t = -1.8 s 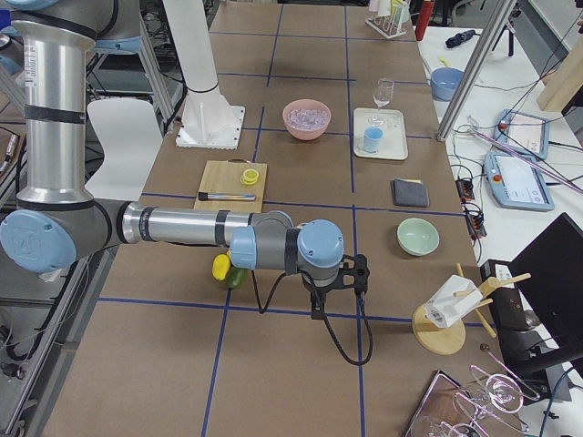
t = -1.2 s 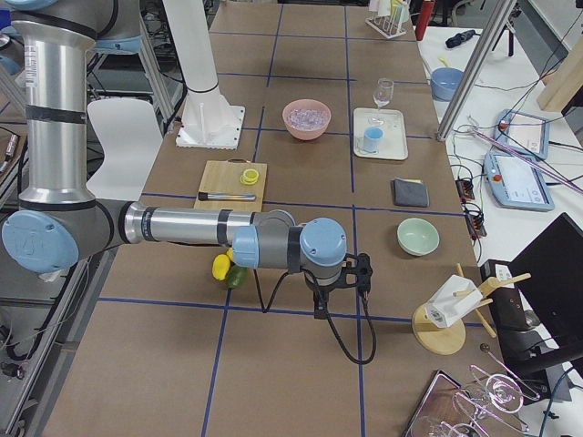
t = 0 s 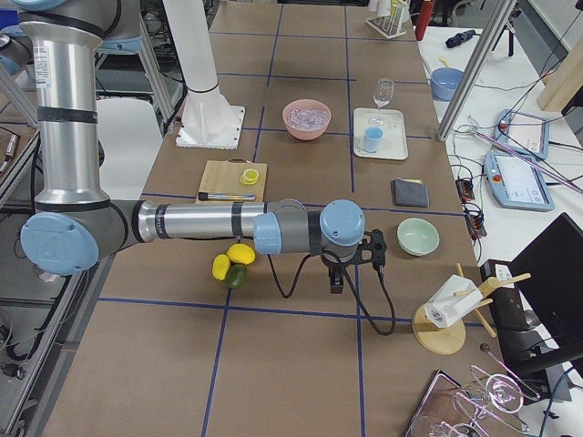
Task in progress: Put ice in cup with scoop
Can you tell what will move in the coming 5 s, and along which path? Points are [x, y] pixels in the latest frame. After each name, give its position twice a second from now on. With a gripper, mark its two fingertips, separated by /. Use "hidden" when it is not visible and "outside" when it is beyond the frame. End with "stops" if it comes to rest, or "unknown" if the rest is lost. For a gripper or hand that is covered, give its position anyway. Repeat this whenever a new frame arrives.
metal ice scoop: hidden hidden [308, 236] [308, 236] [308, 236] [308, 236] [308, 236] [308, 236] [310, 229] [317, 214] [324, 197]
robot's left gripper: outside/[343, 1] [348, 20]/[334, 25] [354, 28]/[338, 35] [350, 40]/[333, 46] [347, 44]/[331, 50] stops
robot's right gripper: [334, 251]/[335, 283] [334, 229]/[334, 259] [332, 208]/[332, 236] [324, 201]/[322, 226] [306, 208]/[302, 230] [290, 216]/[286, 238] [283, 223]/[279, 244] [283, 227]/[281, 242] [283, 230]/[282, 234] [296, 205]/[295, 210] [303, 194]/[304, 199]

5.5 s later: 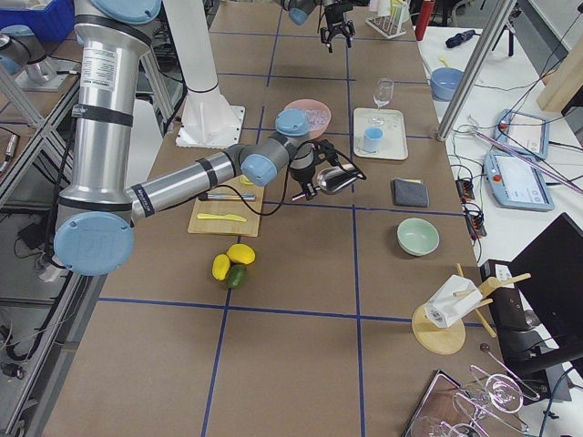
metal ice scoop: [332, 180] [335, 176] [339, 172] [339, 164] [328, 146] [319, 132] [310, 125] [309, 121] stops
robot's left gripper: [349, 48]/[332, 53] [349, 49]/[331, 54] [348, 49]/[331, 53] [346, 53]/[328, 58] [334, 71]/[316, 74] [325, 90]/[306, 92] [318, 101]/[299, 102] [319, 105]/[300, 106] stops
robot's right gripper: [308, 194]/[310, 198] [314, 187]/[317, 191] [318, 187]/[322, 191] [325, 186]/[330, 188] [316, 161]/[322, 162] [310, 148]/[315, 149] [305, 141]/[311, 142] [303, 138]/[309, 138] [305, 135]/[311, 135] [311, 127]/[317, 127] [310, 124]/[316, 123]

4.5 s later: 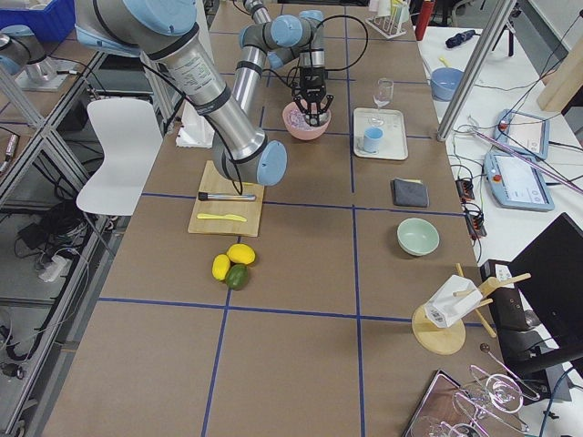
metal ice scoop: [314, 117] [311, 117] [307, 118] [304, 118] stops
robot's right gripper: [312, 127]/[317, 127] [310, 124]/[316, 123] [305, 125]/[310, 124] [303, 125]/[309, 124] stops

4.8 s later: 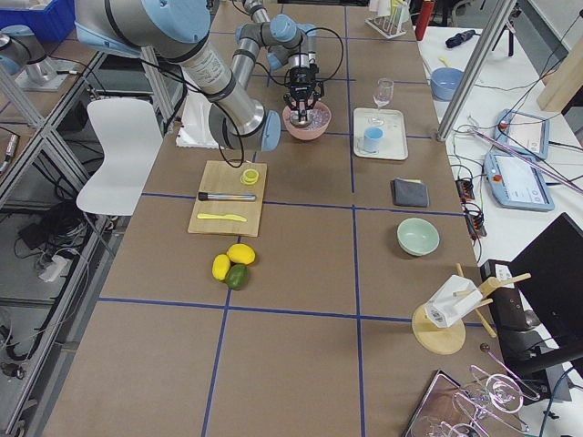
metal ice scoop: [301, 117] [302, 118] [303, 119] [305, 122] [307, 125] [310, 128] [312, 128] [315, 128] [317, 125] [319, 121] [325, 118]
robot's left gripper: [317, 107]/[298, 107] [317, 107]/[298, 107] [317, 107]/[298, 107] [317, 107]/[298, 107] [317, 107]/[298, 107] [317, 106]/[298, 107] [317, 106]/[298, 106] [317, 106]/[298, 106] [317, 105]/[298, 106] [318, 103]/[298, 103] [326, 87]/[307, 89]
robot's right gripper: [300, 122]/[306, 122] [300, 123]/[305, 123] [303, 127]/[308, 126] [306, 133]/[311, 132] [307, 143]/[312, 142] [310, 148]/[314, 147] [312, 149]/[317, 148] [315, 145]/[320, 144] [313, 142]/[318, 142] [315, 137]/[320, 137] [321, 134]/[326, 134]

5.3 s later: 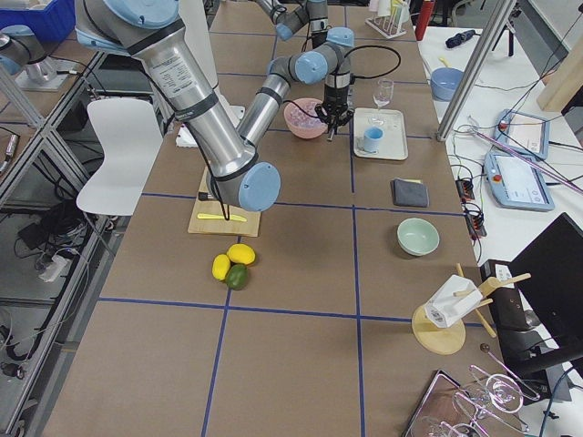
metal ice scoop: [334, 116] [350, 114] [362, 114] [368, 116] [361, 123] [358, 129] [361, 131] [364, 133] stops
clear ice cube: hidden [363, 105] [368, 106] [374, 110] [368, 119] [363, 124] hidden hidden hidden hidden hidden
clear ice cube: hidden [363, 102] [370, 104] [376, 108] [369, 116] [365, 122] hidden hidden hidden hidden hidden
robot's left gripper: [333, 73]/[315, 76] [343, 54]/[326, 58] [349, 42]/[335, 47] [354, 33]/[342, 39] stops
robot's right gripper: [330, 133]/[335, 134] [337, 136]/[342, 137] [343, 133]/[348, 136] [343, 135]/[347, 138] [334, 141]/[338, 144] [336, 144]/[339, 147] [342, 140]/[346, 143] [344, 144]/[349, 146] [347, 144]/[352, 146] stops

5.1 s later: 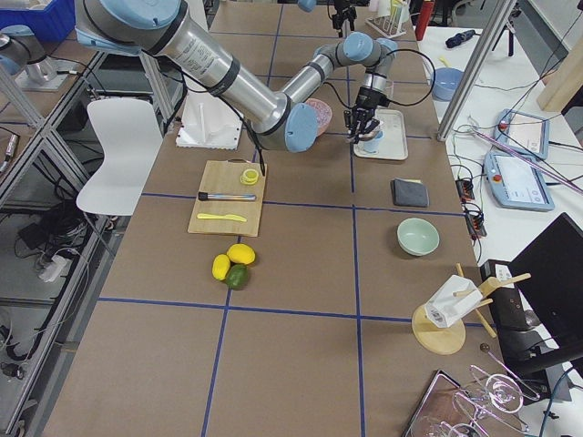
metal ice scoop: [367, 131] [368, 130] [369, 129] [369, 128] [369, 128] [368, 127] [368, 126] [368, 126] [367, 126] [370, 136] [373, 148]
clear ice cube: hidden hidden hidden hidden hidden hidden [330, 168] [328, 173] [325, 179] stops
robot's right gripper: [350, 143]/[355, 144] [351, 143]/[356, 145] [352, 140]/[357, 141] [354, 138]/[360, 139] [357, 139]/[362, 140] [360, 138]/[366, 139] [361, 133]/[367, 134] [361, 132]/[368, 133] [360, 134]/[366, 135] [359, 151]/[365, 152] [362, 165]/[368, 167]

